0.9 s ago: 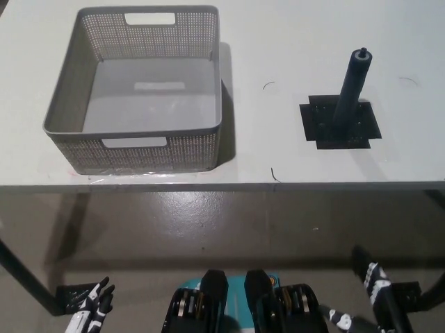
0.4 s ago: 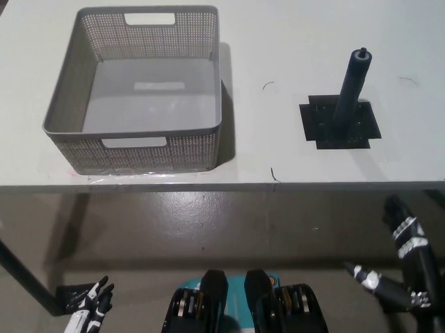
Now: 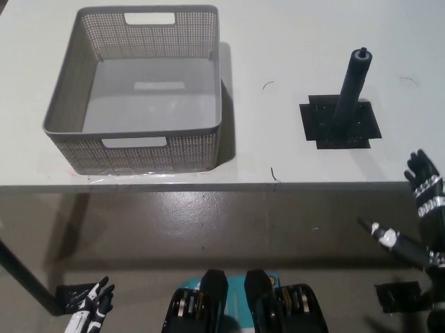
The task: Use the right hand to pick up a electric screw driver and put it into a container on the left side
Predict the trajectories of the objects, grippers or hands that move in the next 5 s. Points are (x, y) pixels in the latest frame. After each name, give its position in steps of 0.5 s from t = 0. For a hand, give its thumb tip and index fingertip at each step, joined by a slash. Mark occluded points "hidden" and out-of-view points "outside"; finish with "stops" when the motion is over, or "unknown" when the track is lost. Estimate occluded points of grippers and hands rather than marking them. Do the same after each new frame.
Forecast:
black cylindrical electric screwdriver: (351, 91) (351, 91) (351, 91) (351, 91) (350, 90) (349, 94) (347, 97) (321, 87) (266, 42) (195, 31) (163, 66)
left robot hand: (107, 277)/(113, 285) (107, 280)/(113, 288) (108, 282)/(114, 289) (108, 293)/(115, 301) (108, 309)/(115, 317) (108, 318)/(115, 326) outside outside outside outside outside
right robot hand: (359, 219)/(421, 151) (356, 169)/(413, 110) (344, 131)/(394, 84) (334, 118)/(378, 84) (325, 105)/(363, 83) (327, 93)/(341, 78) (329, 89)/(331, 75) (302, 80)/(307, 63) (247, 29)/(256, 18) (175, 16)/(175, 4) (145, 55)/(143, 39)

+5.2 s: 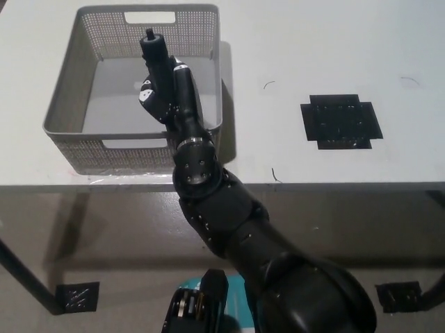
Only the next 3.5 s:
black cylindrical electric screwdriver: (163, 85) (166, 112) (140, 119) (127, 123) (117, 128) (122, 126) stops
right robot hand: (148, 78)/(148, 60) (135, 76)/(158, 38) (113, 92)/(151, 38) (181, 80)/(226, 25) (272, 120)/(327, 57) (329, 241)/(382, 182) (339, 317)/(381, 275) (341, 324)/(380, 289)

